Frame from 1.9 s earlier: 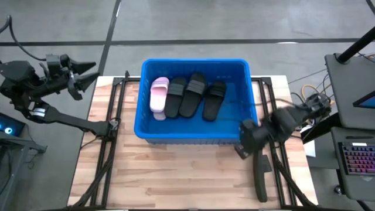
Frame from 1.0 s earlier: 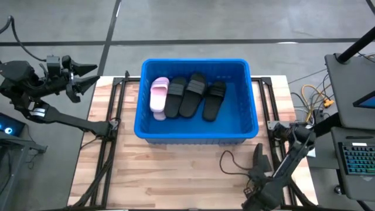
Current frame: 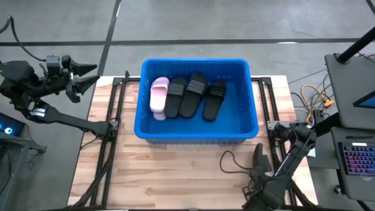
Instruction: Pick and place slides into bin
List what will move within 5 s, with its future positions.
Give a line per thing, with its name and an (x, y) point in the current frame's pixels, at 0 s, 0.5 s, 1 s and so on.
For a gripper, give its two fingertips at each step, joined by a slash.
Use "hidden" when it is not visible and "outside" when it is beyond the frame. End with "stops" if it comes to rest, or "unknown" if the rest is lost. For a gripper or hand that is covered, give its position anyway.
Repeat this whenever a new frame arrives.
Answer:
black slide sandal: (261, 172) (261, 172) (261, 172) (260, 171) (250, 170) (247, 171) (247, 171) (247, 171) (241, 168) (228, 163) (215, 106)
robot's left gripper: (108, 68)/(112, 78) (108, 68)/(112, 78) (109, 68)/(112, 78) (109, 69)/(113, 78) (115, 71)/(118, 79) stops
robot's right gripper: (266, 187)/(266, 187) (271, 182)/(271, 182) (264, 181)/(268, 173) (265, 178)/(265, 170) (255, 173)/(256, 165) (252, 171)/(254, 165) (251, 174)/(252, 167) (247, 171)/(248, 165) (252, 160)/(253, 156) (230, 161)/(230, 160) (221, 93)/(221, 93)

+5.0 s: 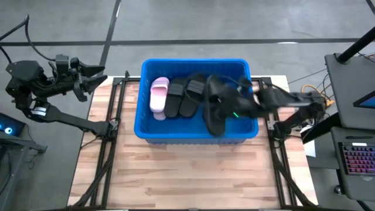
black slide sandal: (215, 106) (215, 98) stops
robot's left gripper: (116, 70)/(120, 79) (112, 69)/(116, 78) (108, 68)/(111, 76) (109, 68)/(111, 76) (108, 68)/(111, 76) (109, 68)/(111, 76) (108, 70)/(111, 79) (107, 69)/(110, 78) (108, 68)/(111, 79) (108, 68)/(112, 79) (110, 67)/(115, 77)
robot's right gripper: (221, 93)/(221, 93) (222, 85)/(222, 85) (220, 86)/(220, 86) (218, 85)/(219, 84) (216, 85)/(219, 79) (211, 78)/(215, 71) (176, 109)/(176, 102) (191, 130)/(191, 130) (207, 97)/(207, 97) (234, 110)/(234, 110) (251, 114)/(251, 114)

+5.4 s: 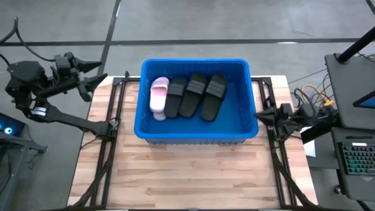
robot's left gripper: (113, 66)/(119, 76) (120, 67)/(126, 78) (120, 66)/(126, 77) (119, 66)/(125, 77) (134, 81)/(136, 86) (140, 102)/(140, 102) (139, 112)/(139, 112) (144, 115)/(144, 115) stops
robot's right gripper: (254, 113)/(254, 113) (252, 117)/(252, 117) (249, 112)/(249, 112) (242, 117)/(242, 117) (243, 115)/(243, 115) (244, 107)/(244, 107) (244, 106)/(244, 106) (243, 113)/(243, 113) (243, 119)/(243, 119) stops

